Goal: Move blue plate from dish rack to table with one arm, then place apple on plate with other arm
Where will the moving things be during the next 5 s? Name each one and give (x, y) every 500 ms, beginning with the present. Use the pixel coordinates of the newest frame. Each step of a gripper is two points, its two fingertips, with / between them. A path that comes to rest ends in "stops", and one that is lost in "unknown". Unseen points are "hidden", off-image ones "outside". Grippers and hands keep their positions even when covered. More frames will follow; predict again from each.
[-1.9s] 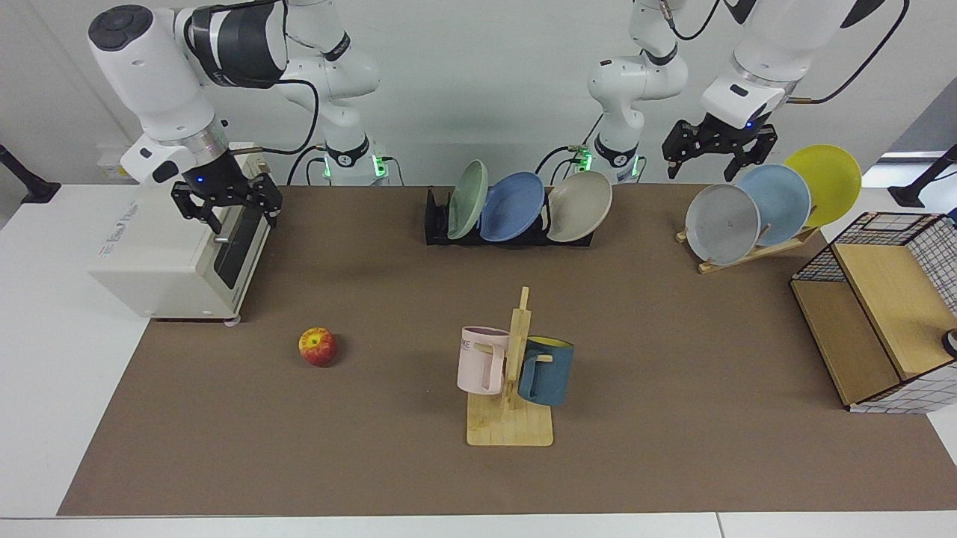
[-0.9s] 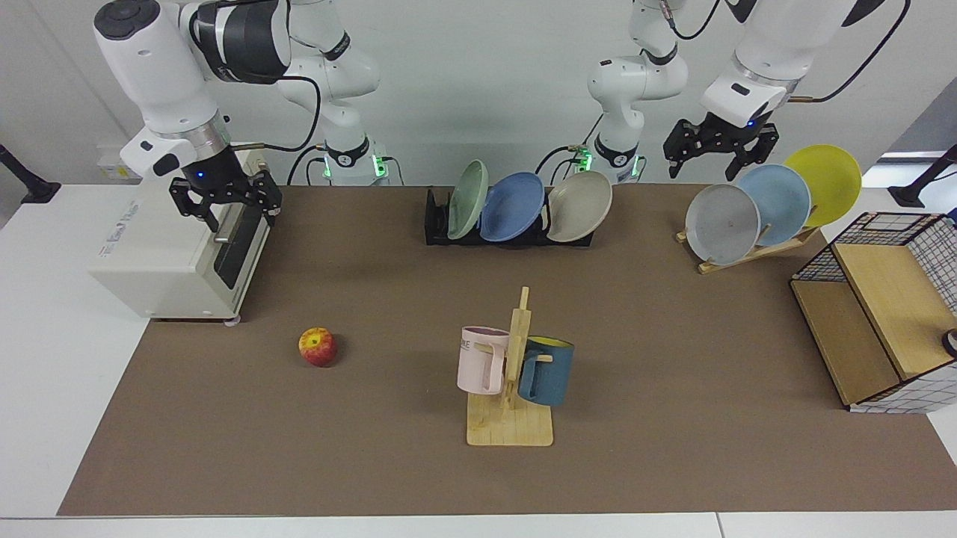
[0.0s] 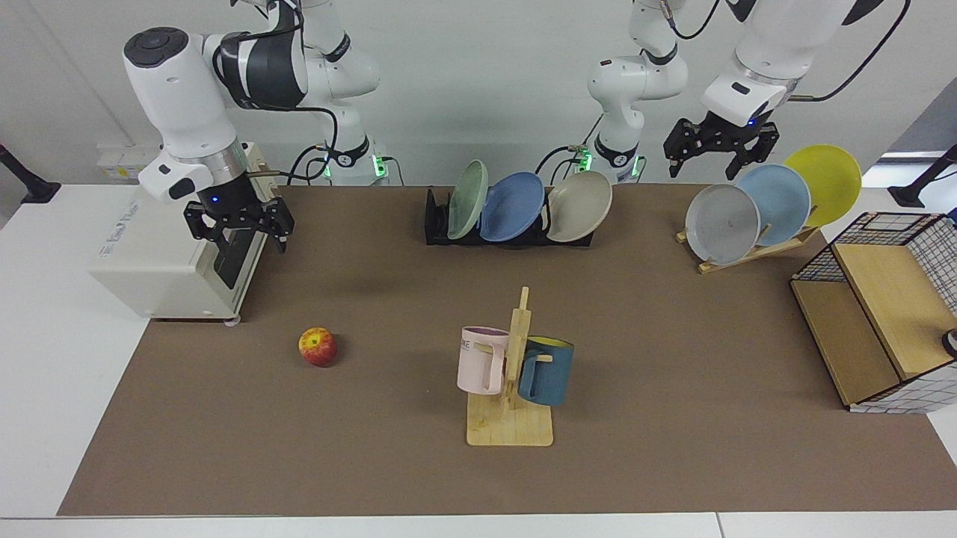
blue plate: (511, 206) (511, 206) (511, 206) (511, 206) (511, 206) (508, 206) (510, 208) (524, 212) (566, 264) (570, 282) (527, 295)
red apple: (317, 347) (317, 347) (317, 347) (311, 349) (311, 349) (323, 345) (319, 350) (318, 350) (312, 354) (309, 351) (279, 284)
left gripper: (224, 256)/(283, 251) (253, 290)/(307, 286) (286, 325)/(336, 319) (288, 344)/(338, 337) (285, 349)/(334, 340) (296, 351)/(344, 341) (296, 357)/(342, 348) (295, 359)/(339, 350) (292, 360)/(334, 354) (289, 357)/(331, 352) (258, 289)/(302, 285)
right gripper: (671, 178)/(727, 181) (650, 172)/(703, 177) (589, 175)/(635, 186) (533, 185)/(573, 199) (518, 190)/(555, 204) (515, 199)/(540, 208) (526, 202)/(540, 206) (542, 203)/(557, 206) (586, 255)/(592, 261) (591, 275)/(596, 281) (548, 293)/(551, 299)

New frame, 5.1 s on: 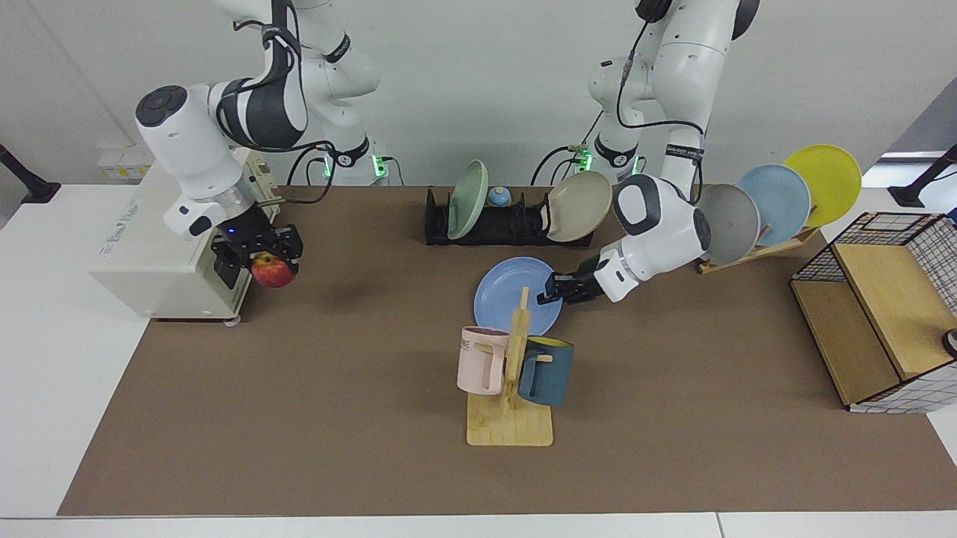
blue plate: (517, 297) (500, 299) stops
red apple: (272, 269) (368, 256) (399, 251) (450, 263) (494, 278) (501, 287) (501, 288) (502, 281) stops
left gripper: (251, 273)/(296, 271) (350, 259)/(390, 259) (381, 254)/(420, 256) (432, 266)/(470, 265) (477, 282)/(512, 278) (486, 292)/(519, 287) (484, 293)/(520, 288) (459, 293)/(505, 286) (412, 277)/(463, 272) (358, 259)/(411, 253) (255, 228)/(310, 218)
right gripper: (538, 296)/(541, 302) (534, 292)/(537, 298) (533, 294)/(543, 304) (582, 276)/(618, 286) (627, 234)/(680, 240) (654, 195)/(711, 200) (656, 184)/(715, 188) (668, 184)/(726, 188) (668, 184)/(725, 187) (671, 182)/(728, 184) (679, 178)/(737, 178)

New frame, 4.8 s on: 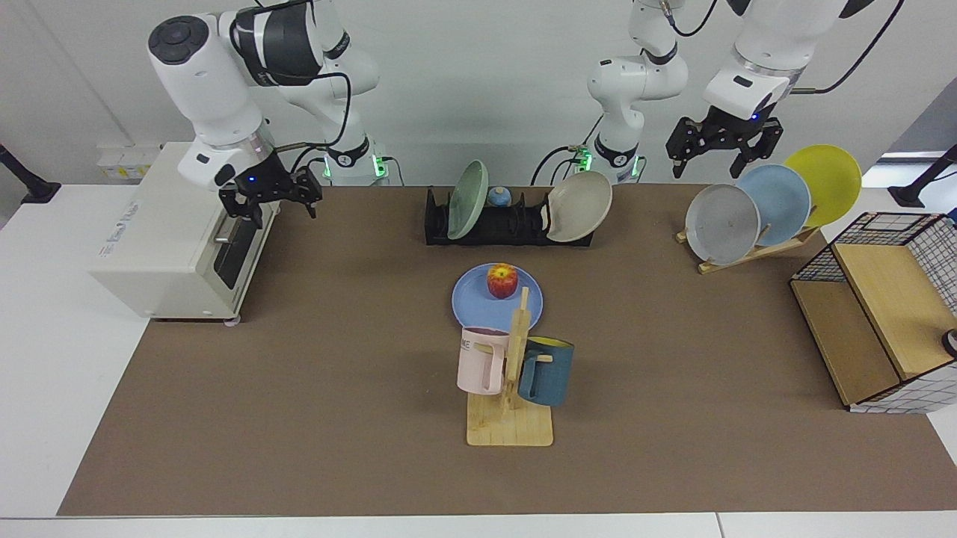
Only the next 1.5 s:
left gripper: (259, 229)/(314, 218) (247, 227)/(303, 218) (237, 226)/(292, 219) (233, 230)/(289, 224)

